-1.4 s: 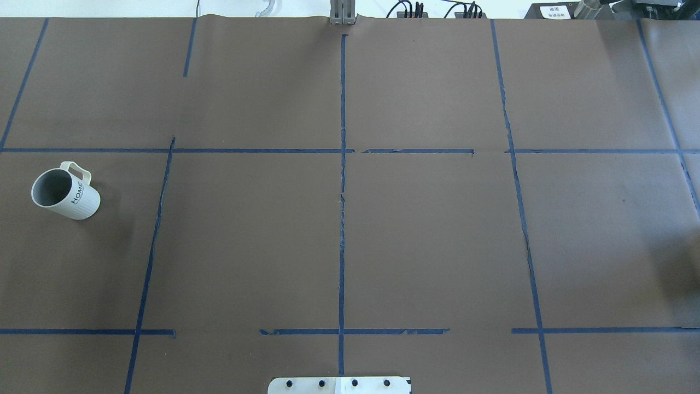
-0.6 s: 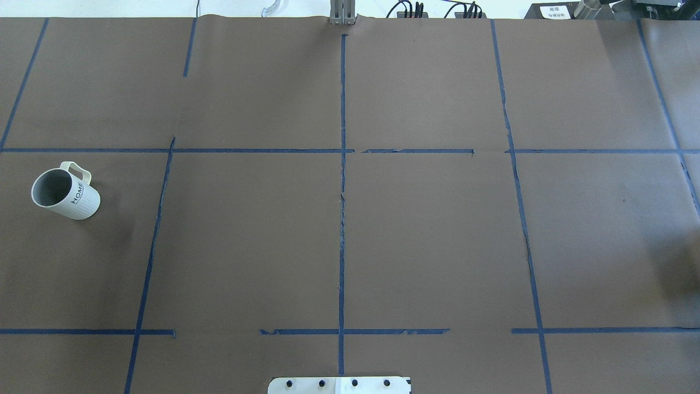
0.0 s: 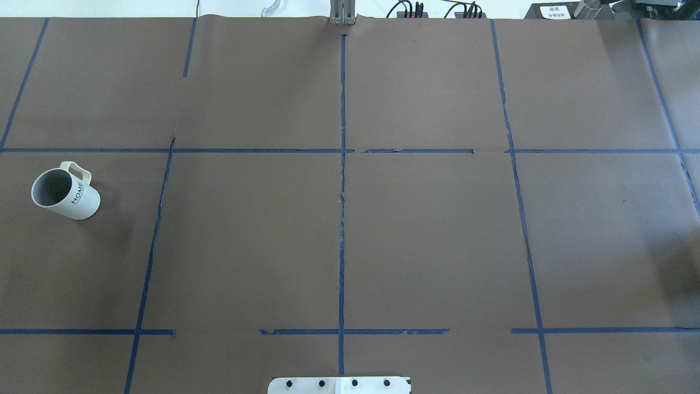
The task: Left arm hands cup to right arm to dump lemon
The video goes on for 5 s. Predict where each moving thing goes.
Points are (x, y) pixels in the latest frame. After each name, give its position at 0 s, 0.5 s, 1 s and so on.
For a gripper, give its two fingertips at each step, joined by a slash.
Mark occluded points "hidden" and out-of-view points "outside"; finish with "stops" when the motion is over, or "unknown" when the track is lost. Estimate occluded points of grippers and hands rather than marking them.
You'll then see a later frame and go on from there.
white mug: (67, 193) (67, 193) (67, 193) (67, 193) (67, 193) (67, 193) (69, 195) (76, 187) (126, 159) (206, 141) (249, 144)
yellow lemon: hidden hidden hidden hidden hidden hidden hidden hidden hidden (205, 146) (248, 145)
robot's left gripper: outside outside outside outside outside/(5, 182) outside/(40, 189) (27, 203)/(46, 202) (42, 195)/(44, 194) (89, 155)/(91, 155) (180, 153)/(182, 151) (226, 158)/(228, 157)
robot's right gripper: outside outside outside outside outside outside outside (674, 176)/outside (587, 140)/(620, 128) (515, 136)/(548, 121) (439, 149)/(478, 130)

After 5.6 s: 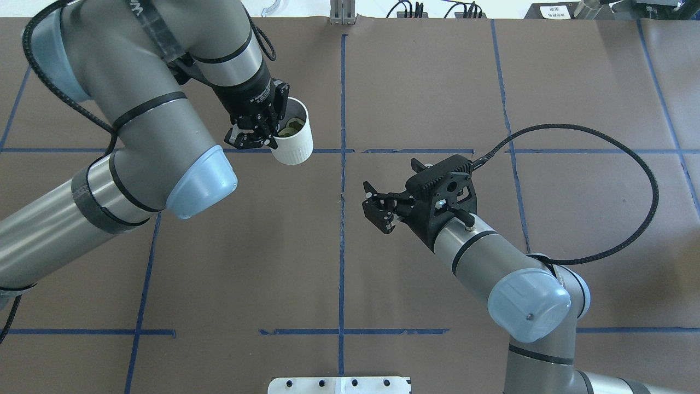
white mug: (290, 131) (323, 119) (345, 134) (357, 148) (364, 160) (368, 168) (368, 173) (369, 175) (416, 175) (529, 176) (640, 189)
yellow lemon: (290, 130) (324, 116) (346, 132) (358, 146) (364, 159) (369, 170) (370, 174) (373, 176) (419, 177) (531, 180) hidden
robot's left gripper: (272, 146)/(274, 145) (309, 133)/(310, 131) (328, 147)/(330, 145) (338, 164)/(340, 162) (344, 175)/(346, 173) (349, 187)/(351, 185) (350, 191)/(352, 189) (340, 202)/(360, 181) (310, 210)/(352, 169) (305, 211)/(346, 170) (303, 212)/(344, 171)
robot's right gripper: (367, 184)/(410, 162) (353, 185)/(397, 163) (347, 187)/(391, 162) (344, 189)/(387, 162) (344, 190)/(386, 163) (343, 190)/(386, 163) (343, 192)/(383, 167) (347, 192)/(384, 168) (392, 191)/(429, 168) (497, 190)/(536, 175) (604, 201)/(637, 191)

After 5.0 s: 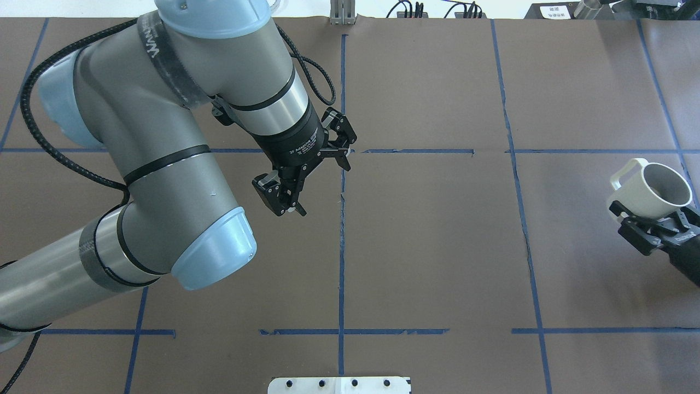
white mug: (650, 190) (687, 206) hidden hidden hidden hidden hidden hidden hidden hidden hidden
robot's left gripper: (303, 212)/(343, 171) (305, 212)/(345, 170) (306, 212)/(346, 170) (304, 212)/(344, 171) (304, 212)/(344, 171) (305, 212)/(346, 170) (303, 207)/(344, 166) (298, 193)/(337, 151) (292, 182)/(332, 139) (290, 181)/(330, 138) (282, 185)/(322, 143)
robot's right gripper: (612, 202)/(643, 193) (671, 211)/(692, 208) outside outside outside outside outside outside outside outside outside

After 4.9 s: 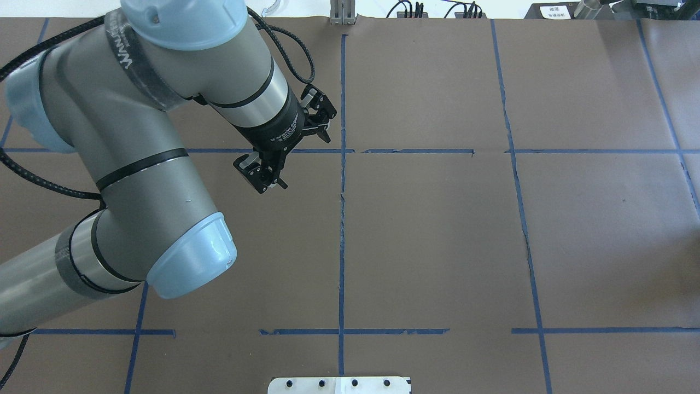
white mug: hidden hidden (676, 159) (585, 142) (500, 130) (439, 133) (392, 144) (369, 161) (361, 171) (351, 174) (346, 174)
robot's left gripper: (284, 184)/(323, 142) (279, 187)/(318, 146) (277, 187)/(316, 147) (277, 180)/(317, 140) (276, 170)/(317, 131) (280, 168)/(322, 129) (290, 168)/(338, 138) (298, 165)/(347, 140) (300, 168)/(347, 144) (305, 180)/(351, 158) (307, 187)/(353, 166)
robot's right gripper: outside outside (689, 140)/(656, 166) (559, 131)/(559, 149) (471, 131)/(494, 138) (406, 139)/(440, 137) (357, 155)/(395, 147) (344, 173)/(382, 162) (336, 181)/(375, 168) (330, 182)/(369, 168) (326, 180)/(365, 166)

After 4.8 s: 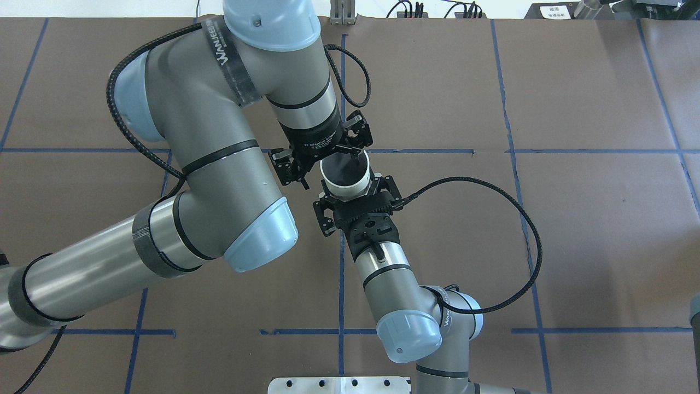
white mug: (346, 174) (346, 174) (347, 173) (347, 172) (348, 172) (350, 173) (327, 163) (236, 161) (138, 174) (90, 190) (64, 191)
robot's left gripper: (307, 185)/(353, 164) (306, 188)/(352, 166) (309, 189)/(349, 170) (316, 189)/(336, 179) (325, 186)/(328, 184) (327, 185)/(330, 184) (305, 176)/(308, 175) (210, 169)/(213, 169) (105, 181)/(108, 181) (59, 197)/(61, 197) (30, 199)/(33, 199)
robot's right gripper: (326, 180)/(365, 166) (327, 181)/(366, 167) (325, 177)/(365, 163) (327, 176)/(366, 162) (325, 180)/(367, 164) (336, 195)/(379, 178) (341, 201)/(382, 183) (364, 161)/(403, 142) (420, 108)/(459, 90) (516, 74)/(555, 63) (581, 114)/(622, 101)

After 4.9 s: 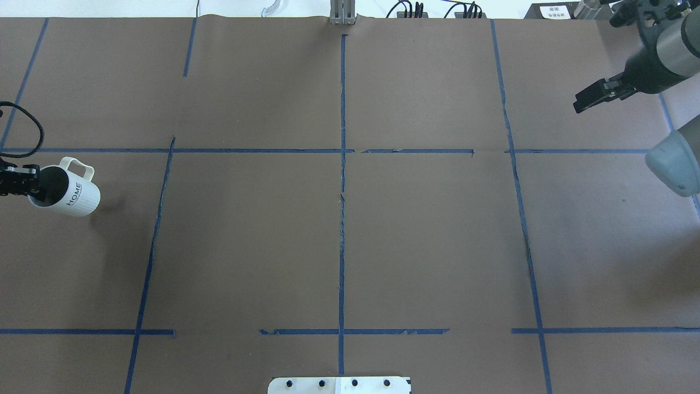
white mug: (66, 189) (59, 195) (52, 201) stops
robot's left gripper: (34, 197)/(36, 197) (21, 207)/(23, 206) (12, 214)/(19, 213) outside/(8, 199) outside outside outside outside outside outside outside
robot's right gripper: (575, 108)/(615, 96) (590, 123)/(632, 111) (591, 124)/(633, 112) (588, 127)/(629, 115) (615, 136)/(656, 128) (687, 187)/outside outside outside outside stops

